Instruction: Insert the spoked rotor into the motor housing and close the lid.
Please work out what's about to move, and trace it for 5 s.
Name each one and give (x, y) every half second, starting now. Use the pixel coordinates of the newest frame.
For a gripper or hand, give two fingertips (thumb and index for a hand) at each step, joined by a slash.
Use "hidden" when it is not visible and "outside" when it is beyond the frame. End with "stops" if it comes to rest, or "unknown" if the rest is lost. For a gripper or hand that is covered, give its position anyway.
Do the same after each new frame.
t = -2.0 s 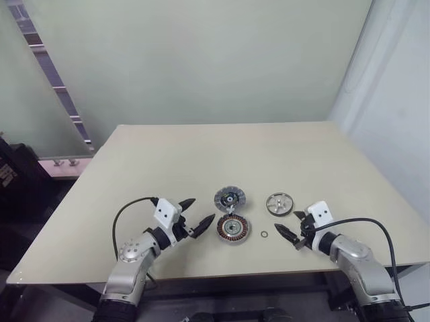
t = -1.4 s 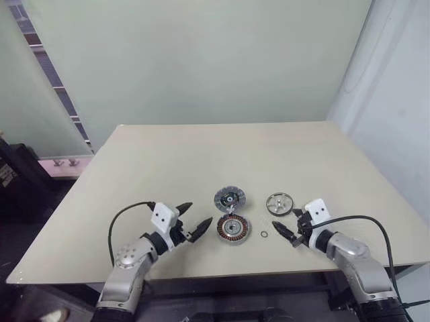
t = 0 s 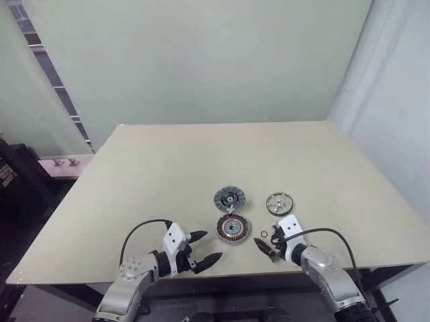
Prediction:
small metal ring: (264, 234) (264, 234) (261, 223) (237, 215) (232, 225) stops
left gripper: (208, 232)/(222, 253) (208, 232)/(222, 253) (205, 225)/(220, 245) (199, 221)/(214, 240) stops
right gripper: (254, 238)/(272, 225) (261, 235)/(265, 231) (259, 225)/(263, 220) (234, 217)/(240, 212) (230, 227)/(235, 223) (230, 229)/(235, 224) (230, 229)/(235, 224) (230, 229)/(235, 224) (229, 227)/(236, 221) (228, 224)/(237, 216) (228, 217)/(238, 213)

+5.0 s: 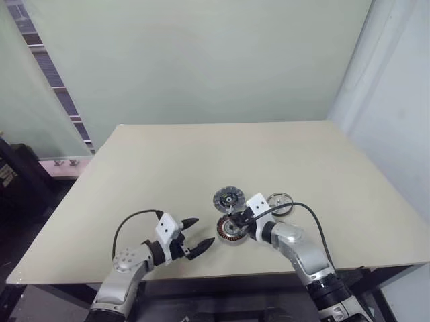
silver spoked rotor: (279, 204) (279, 204) (279, 204) (279, 204) (279, 203) (278, 200) (271, 193) (251, 214) (241, 221) (232, 225) (230, 226)
left gripper: (199, 219)/(215, 237) (200, 218)/(216, 237) (202, 218)/(217, 237) (204, 218)/(219, 237) (201, 215)/(216, 234) (191, 214)/(208, 231) (189, 217)/(206, 233) (189, 217)/(206, 233) (191, 216)/(208, 233) stops
right gripper: (228, 217)/(238, 213) (233, 220)/(242, 214) (247, 207)/(258, 210) (280, 192)/(288, 208) (278, 197)/(284, 206) (279, 202)/(284, 206) (274, 197)/(278, 203) (255, 218)/(258, 223) (245, 225)/(248, 229) (234, 228)/(239, 233) (232, 228)/(236, 233)
human hand: outside outside outside outside (2, 227)/(22, 236) (1, 240)/(19, 246) outside outside outside outside outside

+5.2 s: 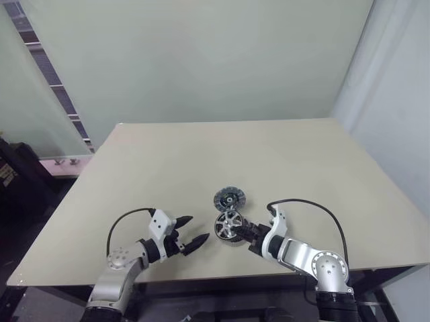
left gripper: (193, 217)/(210, 233) (196, 218)/(212, 235) (196, 218)/(212, 235) (198, 218)/(214, 235) (198, 217)/(214, 234) (198, 215)/(214, 233) (198, 215)/(214, 233) (200, 214)/(216, 231) (201, 216)/(217, 233) (202, 217)/(218, 235) (203, 219)/(219, 237)
right gripper: (231, 228)/(236, 233) (236, 228)/(240, 232) (234, 227)/(238, 232) (233, 221)/(238, 227) (233, 218)/(238, 220) (235, 220)/(240, 217) (241, 231)/(248, 222) (243, 238)/(253, 220) (238, 243)/(249, 220) (234, 248)/(246, 221) (234, 245)/(245, 221)

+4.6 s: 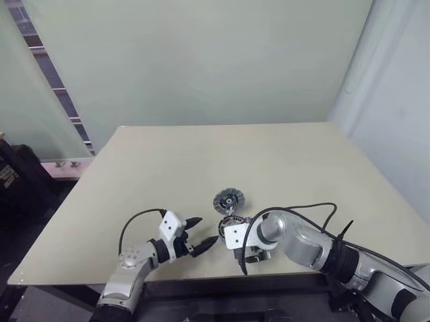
round gray motor lid: (229, 201) (235, 204) (240, 205) (245, 206) (249, 206) (248, 206) (248, 207) (248, 207) (247, 207) (237, 213) (230, 219)
left gripper: (202, 218)/(219, 236) (203, 219)/(219, 237) (198, 217)/(214, 233) (188, 212)/(206, 227) (179, 209)/(199, 222) (181, 209)/(200, 223) (184, 209)/(203, 223) (188, 209)/(206, 224) stops
right gripper: (234, 248)/(246, 221) (234, 244)/(245, 222) (231, 241)/(243, 221) (225, 239)/(240, 220) (220, 237)/(237, 218) (215, 236)/(238, 217) (210, 235)/(239, 215) (214, 209)/(241, 191) (247, 186)/(264, 172) (243, 202)/(254, 188) (227, 218)/(239, 202)

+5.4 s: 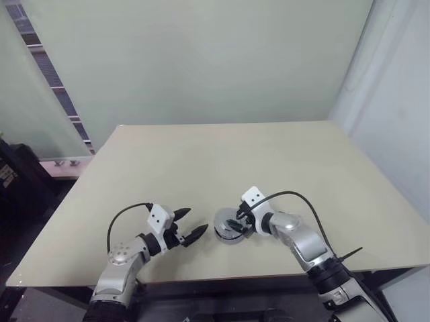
left gripper: (191, 209)/(208, 224) (194, 213)/(208, 226) (199, 221)/(204, 225) stops
right gripper: (226, 221)/(241, 205) (227, 225)/(238, 204) (225, 230)/(233, 209) (225, 227)/(230, 212) (226, 217)/(229, 212) (226, 221)/(231, 211) (223, 228)/(231, 209) (222, 229)/(231, 210) (222, 229)/(232, 211) (223, 231)/(232, 212) (224, 232)/(232, 213)

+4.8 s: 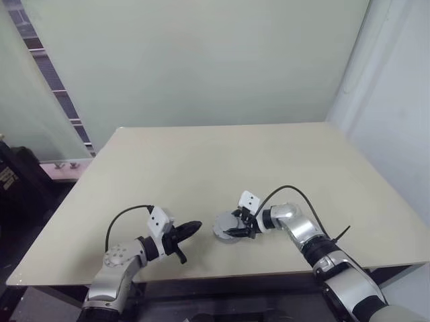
round gray motor lid: (228, 225) (228, 225) (230, 225) (232, 227) (232, 227) (232, 227) (232, 227) (232, 225) (230, 223) (224, 223) (219, 225)
left gripper: (201, 222)/(202, 224) (203, 221)/(204, 223) (220, 225)/(221, 227) (220, 225)/(222, 227) (221, 225)/(222, 227) (221, 225)/(222, 227) (221, 225)/(222, 227) (219, 224)/(221, 227) (216, 223)/(220, 227) (200, 213)/(216, 223) (201, 211)/(202, 214)
right gripper: (224, 232)/(232, 213) (224, 232)/(231, 213) (225, 232)/(232, 213) (229, 235)/(237, 215) (230, 222)/(242, 208) (242, 216)/(254, 222) (236, 216)/(249, 230) (236, 217)/(246, 229) (240, 218)/(245, 225) (234, 218)/(238, 225) (232, 221)/(234, 227)

